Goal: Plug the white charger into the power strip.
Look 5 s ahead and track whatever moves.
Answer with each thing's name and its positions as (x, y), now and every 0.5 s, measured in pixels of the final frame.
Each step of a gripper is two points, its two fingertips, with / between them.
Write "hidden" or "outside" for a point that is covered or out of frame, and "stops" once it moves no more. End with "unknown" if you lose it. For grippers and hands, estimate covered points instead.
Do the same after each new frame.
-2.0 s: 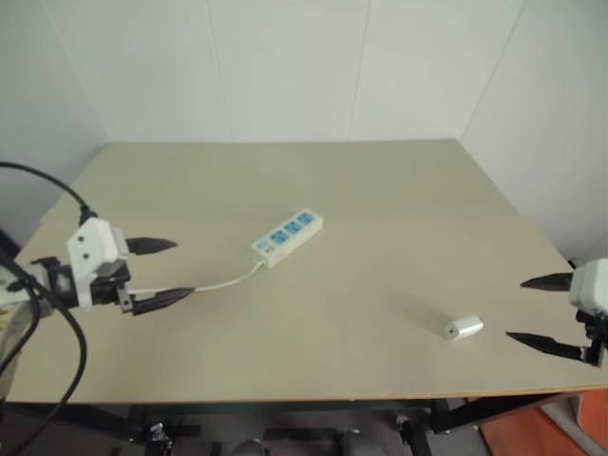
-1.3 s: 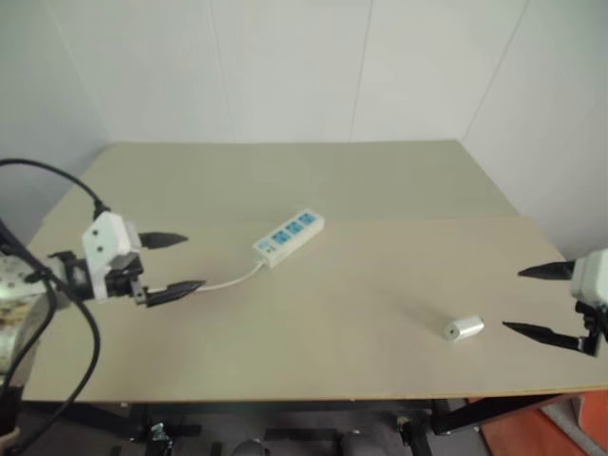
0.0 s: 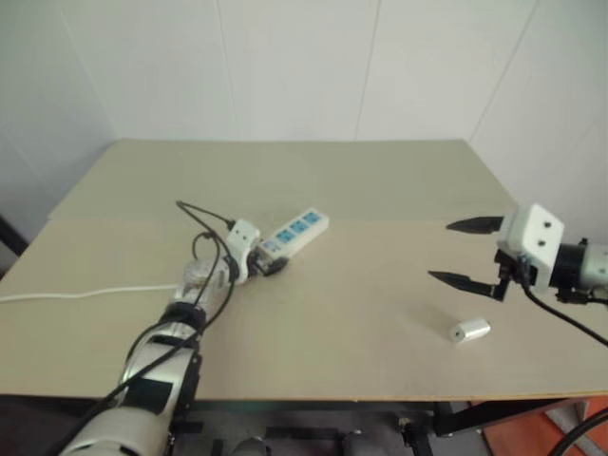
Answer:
white power strip with blue sockets: (294, 237) (302, 253) (312, 275) (317, 292) (316, 292) (314, 292) (318, 295) (329, 314) (334, 320) stops
left gripper: (267, 241)/(289, 258) (273, 252)/(291, 274) (280, 266)/(294, 295) (284, 276)/(292, 311) (283, 276)/(292, 311) (283, 276)/(292, 311) (285, 280)/(294, 314) (296, 296)/(302, 331) (301, 300)/(307, 336) stops
right gripper: (446, 227)/(427, 272) (453, 227)/(433, 271) (459, 228)/(438, 272) (462, 229)/(440, 273) (461, 231)/(440, 275) (461, 232)/(440, 276) (462, 230)/(441, 276) (471, 250)/(462, 298) (457, 294)/(469, 340) (448, 309)/(467, 353) (450, 313)/(470, 357)

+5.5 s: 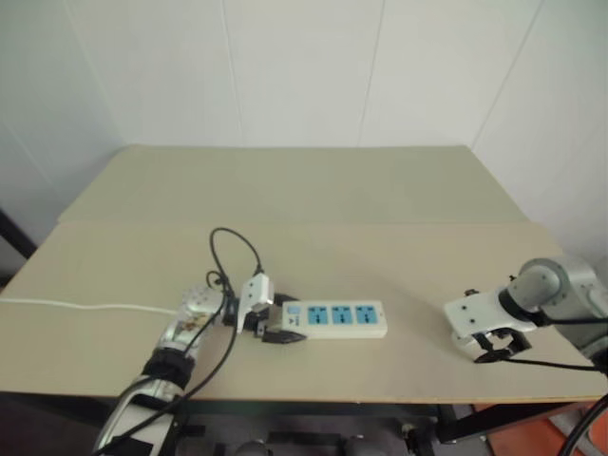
white charger: (472, 333) (470, 335) (468, 336) (393, 288) (339, 284) (315, 289) (311, 292) (311, 295) (311, 299) (314, 300) (319, 302)
right gripper: (452, 317)/(473, 361) (453, 324)/(469, 357) (453, 332)/(461, 352) (382, 279)/(379, 297) (334, 274)/(326, 291) (311, 278)/(301, 293) (306, 280)/(296, 296) (306, 283)/(296, 299) (307, 286)/(297, 303) (309, 287)/(301, 304) (314, 288)/(306, 306)

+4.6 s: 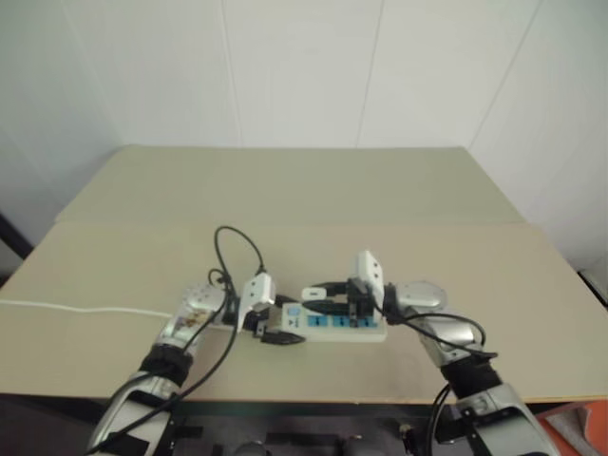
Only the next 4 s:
left gripper: (300, 302)/(306, 339) (300, 303)/(307, 340) (298, 303)/(305, 340) (296, 304)/(302, 341) (295, 304)/(299, 342) (295, 305)/(295, 344) (270, 300)/(269, 342) (222, 287)/(223, 331) (198, 287)/(198, 333)
right gripper: (310, 287)/(301, 304) (314, 289)/(307, 307) (312, 290)/(304, 308) (309, 291)/(301, 309) (311, 290)/(304, 312) (320, 287)/(314, 318) (362, 285)/(356, 317) (431, 286)/(424, 323) (456, 290)/(449, 329)

